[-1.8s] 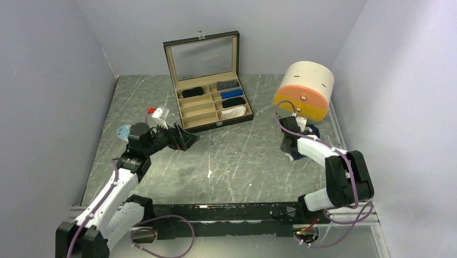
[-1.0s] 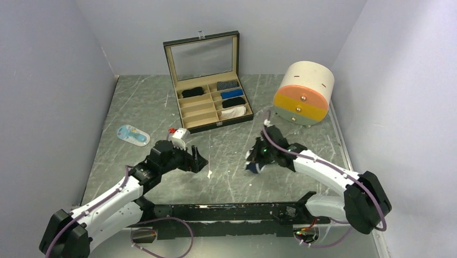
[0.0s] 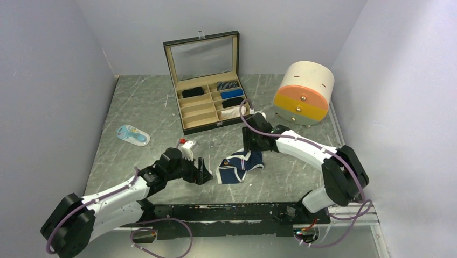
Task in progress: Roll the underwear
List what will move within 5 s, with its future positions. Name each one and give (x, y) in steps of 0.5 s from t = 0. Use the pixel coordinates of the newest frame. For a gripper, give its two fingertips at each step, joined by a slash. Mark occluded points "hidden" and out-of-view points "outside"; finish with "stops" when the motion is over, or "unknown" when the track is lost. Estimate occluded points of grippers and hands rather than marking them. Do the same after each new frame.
navy underwear with white trim: (240, 165) (241, 162) (243, 160) (245, 158) (241, 155) (232, 159) (227, 163) (227, 163) (227, 163) (226, 163) (225, 159)
robot's left gripper: (200, 171)/(212, 176) (204, 176)/(216, 182) (212, 171)/(224, 177) (224, 163)/(233, 169) (226, 155)/(226, 155) (204, 160)/(204, 160) (184, 152)/(202, 155) (186, 162)/(202, 162) (191, 149)/(204, 147) (199, 146)/(205, 145) (201, 148)/(201, 148)
robot's right gripper: (246, 149)/(257, 148) (252, 143)/(252, 143) (256, 136)/(256, 136) (258, 137)/(258, 137) (260, 135)/(260, 135) (257, 145)/(257, 145) (250, 136)/(265, 136) (255, 157)/(265, 157) (246, 141)/(255, 141) (246, 141)/(251, 141) (248, 138)/(248, 138)

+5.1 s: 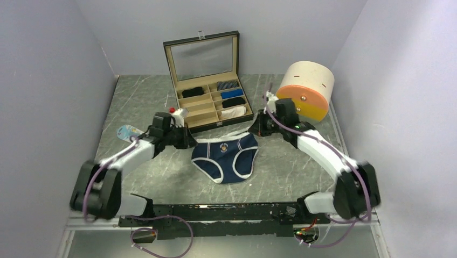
navy underwear with white trim: (225, 158) (221, 164) (216, 168) (214, 166) (212, 166) (212, 164) (214, 161) (214, 160) (214, 160) (218, 158) (222, 156)
robot's left gripper: (198, 144)/(198, 144) (179, 141)/(179, 141) (189, 149)/(189, 149) (180, 147)/(186, 146) (179, 146)/(188, 145) (185, 144)/(185, 144) (178, 142)/(189, 140) (172, 148)/(186, 145) (178, 154)/(190, 151) stops
robot's right gripper: (250, 130)/(250, 130) (260, 146)/(260, 146) (249, 141)/(251, 142) (243, 133)/(253, 134) (236, 141)/(242, 142) (242, 140)/(242, 140) (246, 133)/(253, 134) (235, 150)/(240, 150) (227, 136)/(229, 136) (243, 138)/(244, 138) (246, 137)/(250, 136)

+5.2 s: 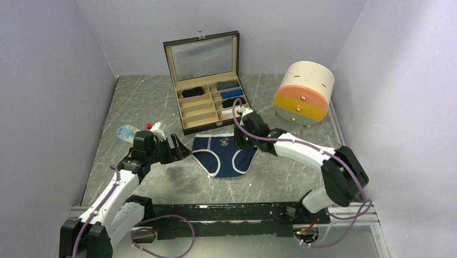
navy underwear with white trim: (224, 155) (226, 162) (228, 169) (229, 171) stops
robot's left gripper: (178, 155)/(191, 152) (177, 156)/(191, 152) (176, 156)/(190, 151) (175, 159)/(189, 153) (175, 161)/(188, 154) (180, 171)/(190, 165) (185, 172)/(193, 167) (191, 168)/(196, 165) (192, 167)/(197, 166) (193, 167)/(197, 166) (196, 166)/(199, 166)
robot's right gripper: (234, 145)/(238, 144) (230, 170)/(233, 169) (230, 186)/(232, 185) (230, 178)/(249, 175) (229, 162)/(248, 163) (208, 163)/(223, 162) (197, 157)/(205, 156) (197, 152)/(204, 152) stops

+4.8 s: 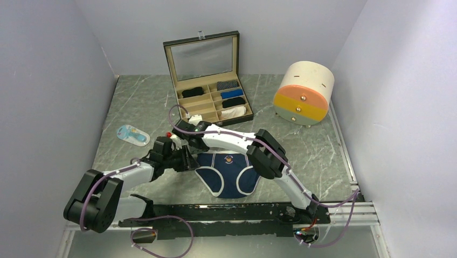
navy underwear with white trim: (229, 173) (230, 173) (230, 173) (231, 173) (236, 173) (241, 173) (245, 173) stops
robot's left gripper: (195, 166)/(199, 166) (196, 166)/(199, 165) (195, 166)/(195, 166) (203, 164)/(203, 164) (224, 165)/(225, 165) (248, 168)/(249, 168) (261, 169)/(261, 169) (264, 170)/(264, 170) (263, 174)/(270, 174) (251, 165)/(266, 167) (221, 172)/(238, 174)
robot's right gripper: (198, 152)/(202, 151) (199, 152)/(203, 151) (200, 151)/(201, 151) (206, 150)/(207, 150) (220, 144)/(220, 144) (243, 145)/(244, 145) (254, 147)/(255, 147) (257, 149)/(258, 149) (256, 143)/(263, 144) (258, 146)/(270, 149) (260, 159)/(267, 161)

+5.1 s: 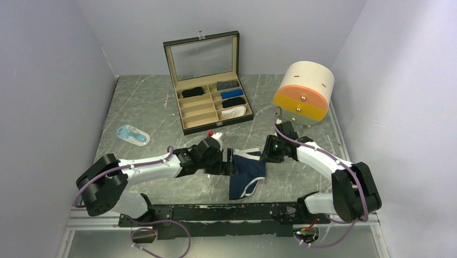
robot's left gripper: (221, 171)/(237, 172) (219, 169)/(235, 169) (219, 160)/(235, 160) (224, 151)/(239, 153) (225, 149)/(238, 151) (225, 149)/(238, 151) (225, 149)/(237, 152) (224, 149)/(237, 153) (217, 149)/(230, 151) stops
robot's right gripper: (261, 159)/(265, 160) (258, 151)/(258, 151) (258, 147)/(258, 147) (257, 146)/(266, 148) (261, 160)/(263, 161) (262, 162)/(262, 162) (261, 160)/(269, 162) (253, 177)/(260, 180) (244, 186)/(249, 189) (244, 185)/(248, 187) (246, 187)/(246, 187)

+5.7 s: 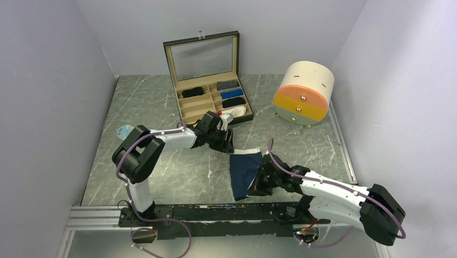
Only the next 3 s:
robot's right gripper: (248, 193)/(248, 193) (247, 195)/(248, 196) (244, 192)/(252, 195) (250, 181)/(255, 184) (249, 182)/(254, 184) (252, 184)/(253, 185) (255, 187)/(255, 187)

